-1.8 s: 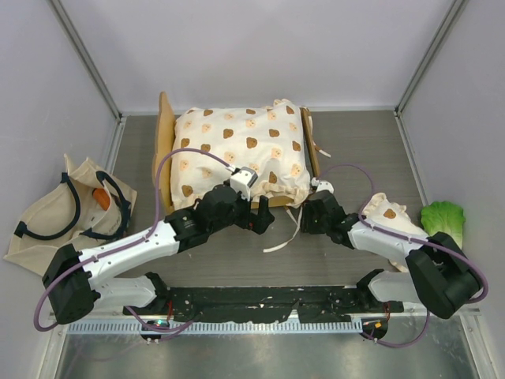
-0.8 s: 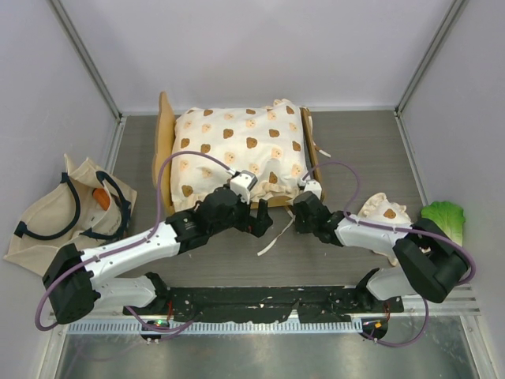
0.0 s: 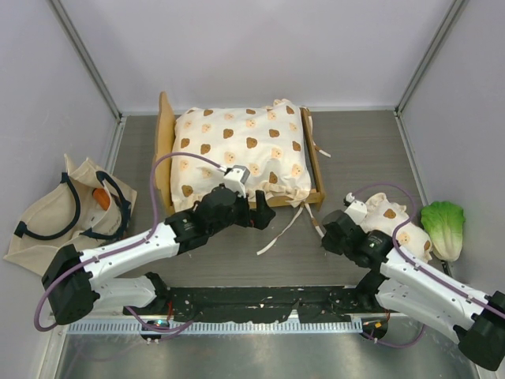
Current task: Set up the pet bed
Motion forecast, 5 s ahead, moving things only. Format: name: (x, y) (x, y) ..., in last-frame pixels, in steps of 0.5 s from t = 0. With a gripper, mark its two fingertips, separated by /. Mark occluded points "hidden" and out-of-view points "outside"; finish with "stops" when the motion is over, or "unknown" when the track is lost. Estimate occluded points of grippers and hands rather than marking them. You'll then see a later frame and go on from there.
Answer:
robot's left gripper: (250, 206)/(275, 212) (262, 213)/(285, 219) (283, 233)/(302, 235) (291, 242)/(305, 240) (294, 245)/(306, 241) (297, 242)/(305, 240) (300, 240)/(302, 239) (301, 238)/(301, 238) stops
robot's right gripper: (324, 240)/(324, 240) (323, 259)/(323, 259) (305, 251)/(305, 251) (303, 250)/(303, 250) (303, 250)/(303, 250) (303, 250)/(303, 250) (303, 251)/(303, 251) (304, 247)/(310, 249) (304, 217)/(314, 220) (299, 206)/(307, 208) (300, 206)/(303, 207)

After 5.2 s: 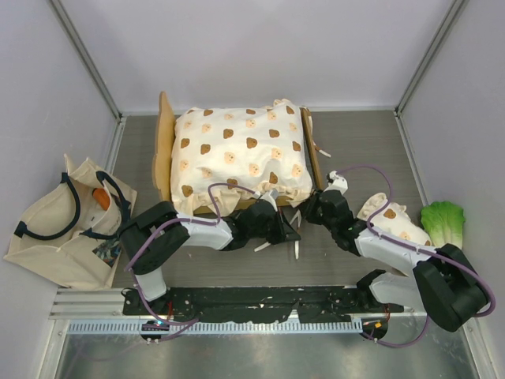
robot's left gripper: (299, 236)/(299, 236) (298, 236)/(298, 236) (296, 213)/(296, 213) (299, 202)/(299, 202) (301, 195)/(301, 195) (298, 195)/(298, 195) (296, 197)/(296, 197) (301, 203)/(301, 203) stops
robot's right gripper: (301, 206)/(305, 208) (304, 208)/(304, 208) (306, 215)/(306, 215) (303, 219)/(303, 219) (300, 219)/(300, 219) (298, 216)/(298, 216) (297, 214)/(297, 214) (300, 219)/(307, 219) (307, 226)/(315, 227) (303, 227)/(311, 227) (297, 221)/(306, 221)

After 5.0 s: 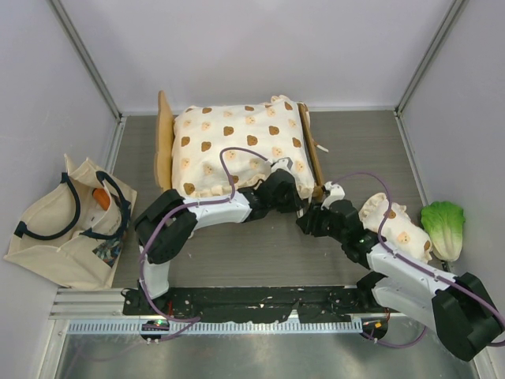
robot's left gripper: (303, 205)/(303, 205) (304, 206)/(304, 206) (304, 205)/(304, 205) (304, 205)/(305, 205) (297, 204)/(304, 204) (297, 212)/(308, 212) (297, 213)/(308, 212) (298, 210)/(307, 209) (300, 216)/(311, 212) (303, 214)/(305, 213) (305, 210)/(305, 210)
robot's right gripper: (297, 221)/(306, 221) (296, 219)/(303, 219) (299, 220)/(301, 220) (304, 222)/(304, 222) (310, 228)/(311, 228) (309, 228)/(309, 228) (306, 227)/(306, 227) (305, 227)/(305, 227) stops

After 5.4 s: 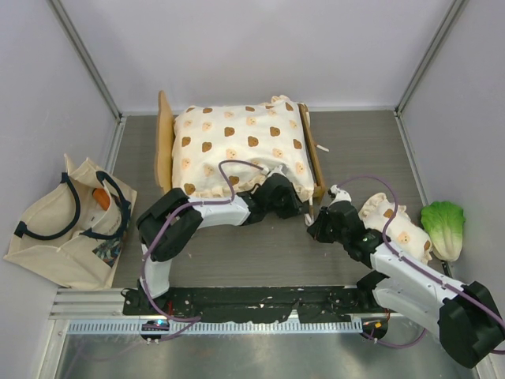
robot's left gripper: (304, 210)/(307, 209) (291, 209)/(302, 207) (284, 212)/(301, 211) (294, 199)/(307, 192) (294, 212)/(307, 204) (297, 210)/(307, 202) (300, 206)/(307, 199) (301, 205)/(302, 203) (296, 207)/(296, 207) (287, 213)/(287, 213) (276, 219)/(276, 219)
robot's right gripper: (310, 230)/(310, 230) (326, 232)/(326, 232) (327, 232)/(327, 232) (324, 230)/(324, 230) (323, 229)/(323, 229) (322, 229)/(322, 229) (320, 229)/(320, 229) (319, 229)/(320, 229) (324, 228)/(324, 228) (337, 218)/(337, 219) (340, 210)/(340, 210)

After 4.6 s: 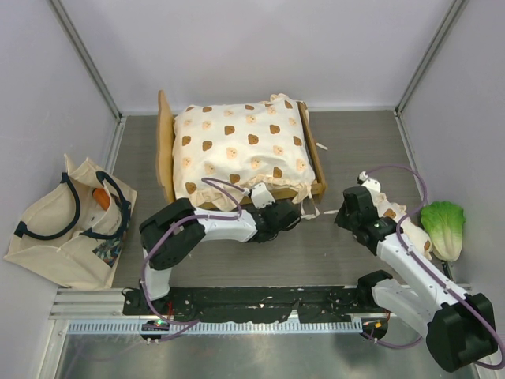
wooden pet bed frame: (241, 153) (241, 153) (241, 153) (241, 153) (241, 153) (241, 153) (241, 153) (241, 153) (241, 153) (246, 155) (253, 157)
large bear-print cushion with ties: (242, 150) (242, 150) (242, 150) (242, 150) (242, 150) (242, 150) (242, 150) (242, 150) (242, 150) (247, 152) (254, 156)
robot's left gripper: (281, 217)/(281, 217) (273, 218)/(273, 218) (271, 212)/(271, 212) (256, 217)/(256, 217) (250, 217)/(250, 217) (252, 217)/(252, 217) (250, 208)/(273, 211) (236, 190)/(267, 195) (204, 174)/(234, 177) (196, 175)/(226, 179) (189, 177)/(220, 181)
robot's right gripper: (340, 216)/(340, 216) (342, 206)/(343, 207) (356, 174)/(356, 174) (355, 173)/(355, 173) (357, 174)/(357, 174) (357, 174)/(358, 175) (341, 213)/(352, 222) (349, 176)/(363, 186) (327, 167)/(342, 174) (320, 174)/(324, 175) (333, 179)/(338, 180)

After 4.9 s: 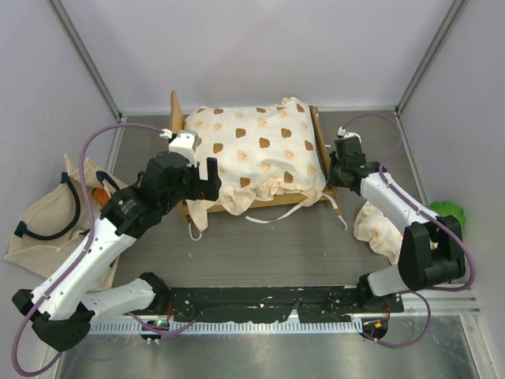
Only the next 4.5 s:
robot's left gripper: (189, 177)/(220, 181) (169, 178)/(202, 178) (150, 189)/(182, 183) (149, 191)/(182, 185) (150, 195)/(182, 189) (153, 195)/(185, 190) (166, 190)/(197, 191) (201, 189)/(225, 194) (209, 190)/(231, 193) (217, 187)/(239, 190)
robot's right gripper: (331, 179)/(336, 180) (292, 163)/(307, 164) (208, 216)/(222, 212) (193, 212)/(206, 208) (194, 211)/(206, 208) (200, 209)/(200, 208) (212, 168)/(213, 168) (222, 159)/(222, 159) (224, 161)/(224, 161) (230, 159)/(230, 159)

